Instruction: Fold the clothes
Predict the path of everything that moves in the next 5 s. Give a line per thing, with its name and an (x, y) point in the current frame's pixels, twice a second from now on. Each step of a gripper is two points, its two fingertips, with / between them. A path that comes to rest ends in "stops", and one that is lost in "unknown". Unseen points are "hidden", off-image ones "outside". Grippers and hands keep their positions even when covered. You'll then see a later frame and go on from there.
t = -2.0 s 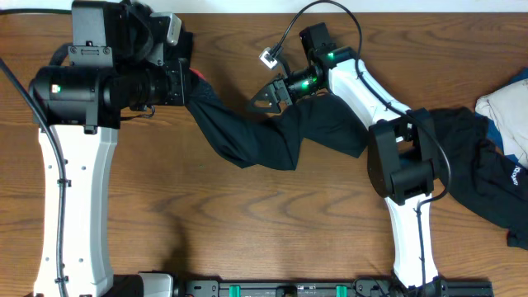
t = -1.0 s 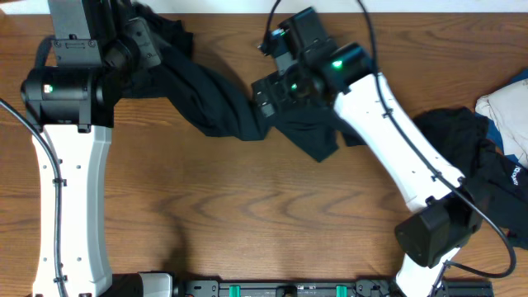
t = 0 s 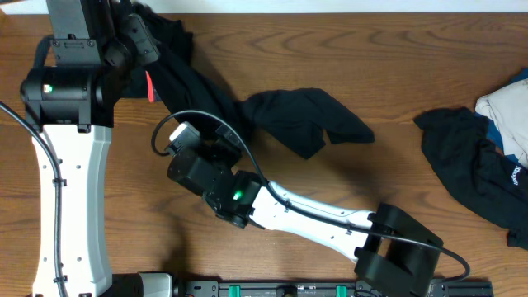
black leggings with red waistband: (235, 109) (235, 110) (235, 112) (231, 112) (222, 110) (218, 113) (211, 124) (203, 130) stops
robot's left gripper: (134, 36)/(135, 35) (122, 42)/(124, 41) (132, 50)/(133, 50) (111, 52)/(113, 51) (103, 52)/(104, 51) (111, 52)/(112, 51) (105, 52)/(106, 51) (102, 52)/(103, 51) stops
robot's right gripper: (191, 155)/(220, 126) (169, 146)/(203, 118) (185, 127)/(203, 119) (220, 123)/(229, 120) (281, 98)/(284, 97) (329, 84)/(329, 84) (392, 69)/(392, 69) (338, 92)/(345, 93) (287, 155)/(296, 158) (286, 162)/(298, 171) (278, 166)/(289, 176)

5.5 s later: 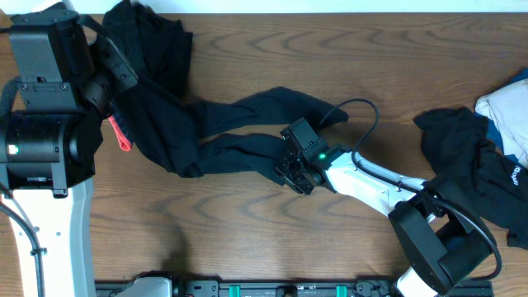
black leggings with red waistband: (201, 130) (201, 130) (201, 130) (208, 130) (224, 130) (239, 129) (240, 135) (225, 146) (212, 147) (206, 147) (205, 148)
robot's left gripper: (103, 57)/(104, 56) (103, 57)/(104, 57) (103, 58)/(105, 57) (104, 61)/(105, 60) (104, 62)/(105, 61) (86, 74)/(88, 73) (75, 82)/(76, 81) (61, 87)/(63, 87) stops
robot's right gripper: (275, 170)/(287, 180) (276, 174)/(287, 184) (280, 182)/(280, 183) (306, 164)/(306, 164) (340, 131)/(340, 131) (417, 89)/(417, 89) (495, 83)/(495, 83) (477, 84)/(482, 88) (347, 129)/(378, 143) (295, 166)/(326, 174) (289, 176)/(318, 183)

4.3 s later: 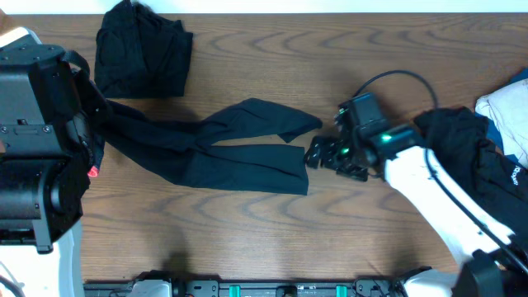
black leggings with red waistband: (206, 147) (205, 148) (205, 148) (205, 148) (205, 148) (211, 147) (221, 145) (231, 144) (261, 146) (287, 152) (271, 162)
robot's left gripper: (61, 89)/(63, 88) (61, 89)/(63, 88) (61, 89)/(63, 88) (61, 89)/(63, 88) (61, 89)/(63, 88) (62, 90)/(64, 89) (70, 89)/(72, 88) (103, 93)/(105, 92) (125, 120)/(126, 120) (135, 126)/(136, 126) (96, 145)/(98, 145)
robot's right gripper: (305, 160)/(337, 170) (288, 174)/(318, 181) (284, 180)/(313, 186) (284, 182)/(310, 188) (285, 184)/(309, 189) (295, 190)/(295, 190) (305, 163)/(305, 163) (352, 118)/(352, 118) (411, 72)/(411, 72) (504, 40)/(504, 40) (424, 22)/(424, 22)

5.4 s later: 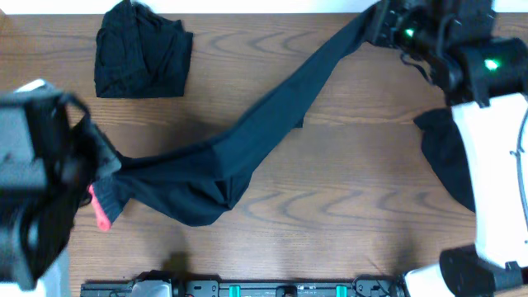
black leggings with red waistband: (231, 150) (219, 139) (206, 140) (212, 133) (232, 122) (300, 103) (329, 137) (336, 135) (309, 119) (268, 110) (233, 104)
robot's left gripper: (85, 143)/(86, 142) (83, 114)/(84, 113) (56, 113)/(57, 113) (53, 114)/(54, 113) (125, 63)/(126, 63) (180, 30)/(182, 30) (216, 64)/(218, 64) (253, 56)/(255, 56) (96, 30)/(98, 30) (108, 39)/(109, 39) (97, 51)/(98, 50)
robot's right gripper: (368, 9)/(368, 9) (341, 1)/(341, 1) (318, 13)/(318, 13) (326, 23)/(326, 23) (395, 19)/(395, 19) (526, 2)/(526, 2) outside outside (482, 8)/(482, 8) (397, 13)/(397, 13) (382, 24)/(382, 24)

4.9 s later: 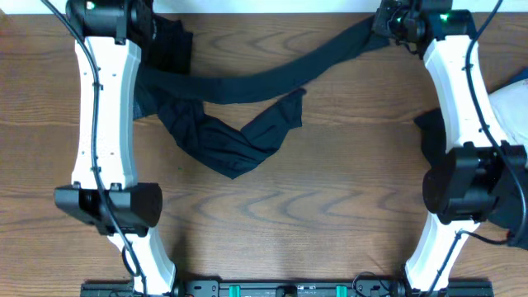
black leggings with red waistband: (234, 103) (227, 110) (224, 112) (224, 113) (223, 113) (223, 113) (223, 113) (223, 113) (229, 114) (238, 116) (250, 118)
robot's left gripper: (97, 48)/(98, 47) (93, 55)/(109, 50) (84, 61)/(118, 51) (91, 68)/(125, 58) (91, 70)/(125, 60) (91, 70)/(125, 60) (91, 71)/(125, 61) stops
robot's right gripper: (382, 19)/(382, 19) (372, 24)/(394, 30) (345, 63)/(369, 67) (292, 112)/(312, 109) (298, 119)/(310, 117) (296, 120)/(306, 119) (288, 122)/(298, 121) (300, 124)/(300, 124) (332, 127)/(332, 127) (381, 133)/(381, 133) (419, 138)/(419, 138)

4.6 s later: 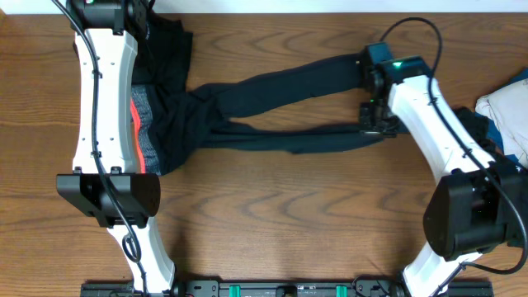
black leggings with red waistband: (239, 116) (252, 118) (265, 121) (271, 122) (271, 122) (271, 122) (271, 122) (272, 120) stops
robot's left gripper: (90, 73)/(125, 63) (90, 75)/(126, 66) (101, 87)/(145, 75) (84, 91)/(129, 74) (75, 94)/(120, 77) (72, 95)/(117, 77) (72, 95)/(117, 77) (72, 95)/(117, 77) (72, 96)/(117, 78) (87, 97)/(131, 78) (88, 94)/(133, 76)
robot's right gripper: (387, 133)/(387, 133) (420, 140)/(420, 140) (392, 134)/(431, 142) (265, 123)/(297, 116) (211, 159)/(240, 152) (200, 171)/(229, 167) (198, 166)/(225, 164) (207, 158)/(207, 158) (197, 71)/(200, 71) (235, 59)/(252, 60) (238, 92)/(265, 94)

